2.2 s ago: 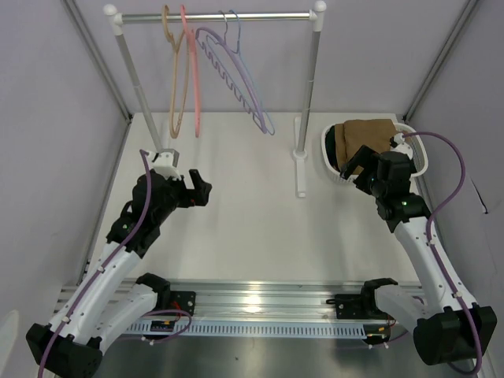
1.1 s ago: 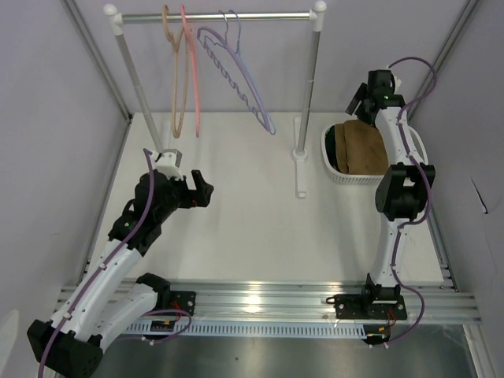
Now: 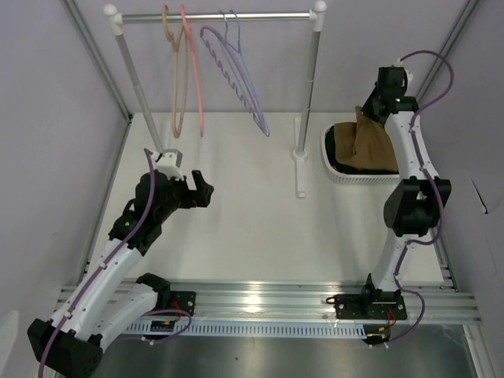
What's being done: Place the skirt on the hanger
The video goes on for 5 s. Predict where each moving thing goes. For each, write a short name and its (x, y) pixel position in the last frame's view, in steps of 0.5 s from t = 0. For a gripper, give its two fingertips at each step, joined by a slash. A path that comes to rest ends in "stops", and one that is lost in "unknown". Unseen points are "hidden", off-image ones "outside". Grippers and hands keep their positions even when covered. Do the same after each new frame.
brown pleated skirt: (368, 143) (366, 103) (339, 134) (294, 161) (284, 203) (282, 212) (283, 213) (284, 213) (283, 212) (280, 208) (279, 206)
robot's left gripper: (186, 186)/(211, 187) (186, 186)/(211, 187) (186, 186)/(212, 187) (188, 187)/(213, 189) (200, 197)/(222, 196) (224, 215)/(244, 213) (237, 224)/(256, 224) (249, 235)/(263, 236) (260, 222)/(260, 222) (243, 209)/(243, 209) (243, 210)/(243, 210)
robot's right gripper: (368, 113)/(368, 113) (394, 54)/(394, 54) (358, 74)/(358, 74) (295, 107)/(295, 107) (285, 199)/(285, 199) (285, 244)/(292, 244) (291, 241)/(308, 241) (298, 242)/(315, 243) (306, 238)/(325, 241) (306, 238)/(326, 240) (290, 241)/(310, 239)

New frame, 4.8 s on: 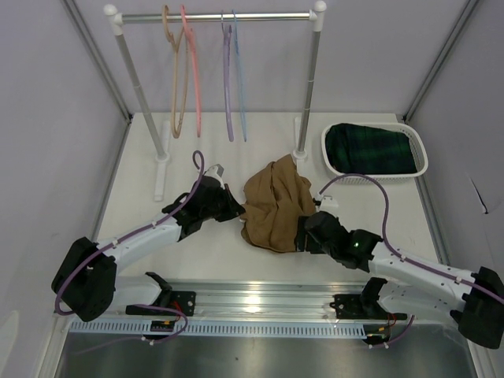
robot's left gripper: (243, 210)/(243, 210) (243, 211)/(243, 211) (242, 212)/(242, 212) (242, 212)/(242, 212) (242, 213)/(242, 213) (235, 216)/(247, 213) (228, 218)/(245, 215) (235, 226)/(245, 225) (237, 229)/(239, 229) (227, 206)/(241, 206) (238, 205)/(238, 205)
robot's right gripper: (296, 241)/(315, 240) (272, 239)/(289, 233) (252, 245)/(267, 236) (247, 244)/(262, 235) (257, 234)/(259, 233) (264, 221)/(264, 221) (265, 205)/(265, 205) (266, 200)/(266, 200) (269, 182)/(269, 182) (262, 187)/(262, 187) (267, 183)/(267, 183)

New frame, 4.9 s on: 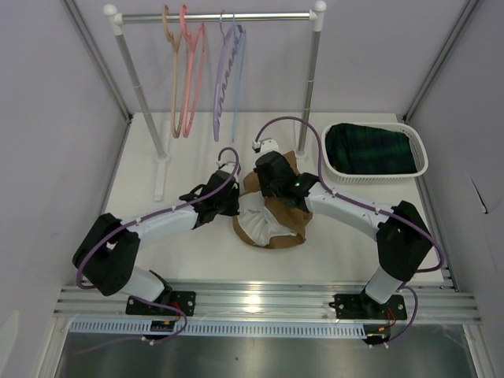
brown pleated skirt: (274, 205) (273, 202) (273, 201) (273, 200) (272, 196) (263, 191) (253, 194) (250, 204) stops
robot's left gripper: (237, 206)/(238, 206) (250, 197)/(250, 197) (251, 199)/(251, 199) (251, 199)/(251, 199) (248, 198)/(248, 198) (220, 160)/(220, 160) (204, 134)/(204, 134) (221, 222)/(221, 222) (224, 225)/(228, 223) (215, 220)/(229, 216) (213, 212)/(229, 212)
robot's right gripper: (266, 183)/(266, 183) (266, 188)/(284, 183) (283, 229)/(304, 226) (293, 241)/(312, 240) (297, 221)/(297, 221) (296, 154)/(296, 154) (303, 117)/(303, 117) (294, 209)/(294, 209) (297, 224)/(297, 224) (292, 223)/(305, 225) (290, 217)/(308, 218)

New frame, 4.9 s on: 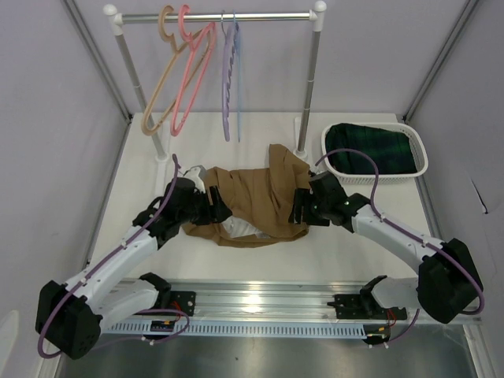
robot's left gripper: (215, 214)/(231, 213) (211, 188)/(225, 190) (214, 130)/(222, 132) (232, 87)/(242, 88) (264, 55)/(276, 54) (241, 62)/(254, 60) (230, 67)/(242, 65) (226, 69)/(240, 67) (217, 55)/(236, 54) (237, 57)/(254, 56) (228, 58)/(244, 56)
robot's right gripper: (290, 220)/(307, 221) (290, 192)/(305, 193) (275, 138)/(288, 140) (268, 114)/(283, 115) (264, 120)/(279, 122) (263, 122)/(277, 124) (264, 125)/(278, 127) (265, 127)/(279, 129) (265, 126)/(279, 128) (268, 126)/(281, 128) (275, 126)/(288, 128)

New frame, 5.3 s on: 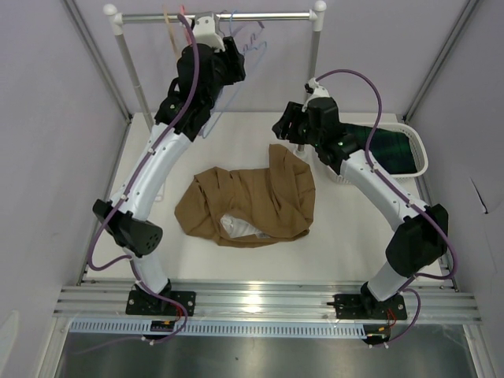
light blue wire hanger: (232, 79) (234, 73) (239, 72) (246, 73) (245, 70) (241, 66) (236, 73) (235, 108) (233, 158) (218, 211) (215, 233)
robot's left gripper: (224, 59)/(241, 57) (223, 50)/(240, 50) (240, 55)/(250, 55) (246, 51)/(246, 51) (246, 47)/(246, 47) (241, 47)/(241, 47) (239, 44)/(239, 44) (237, 73)/(237, 73) (240, 139)/(240, 139) (223, 192)/(223, 192) (226, 215)/(226, 215)
robot's right gripper: (274, 128)/(288, 130) (277, 127)/(290, 129) (282, 127)/(295, 129) (283, 127)/(296, 129) (283, 127)/(296, 129) (284, 126)/(297, 128) (285, 127)/(298, 129) (289, 127)/(302, 129) (307, 163)/(321, 165) (312, 229)/(317, 229) (306, 237)/(310, 237)

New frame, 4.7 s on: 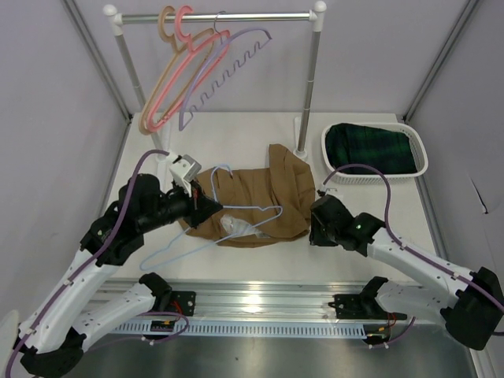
light blue wire hanger: (215, 225) (216, 240) (224, 241) (233, 237) (239, 228) (239, 225) (239, 222) (241, 218) stops
robot's left gripper: (222, 205)/(222, 205) (228, 221)/(228, 221) (236, 227)/(236, 227) (246, 220)/(246, 220) (247, 211)/(247, 211) (242, 206)/(242, 206) (243, 203)/(243, 203) (246, 198)/(246, 198) stops
robot's right gripper: (311, 238)/(318, 238) (302, 236)/(304, 236) (292, 233)/(298, 232) (289, 221)/(293, 221) (292, 212)/(293, 212) (290, 214)/(294, 214) (285, 225)/(292, 224) (286, 226)/(290, 225) (284, 215)/(289, 214) stops

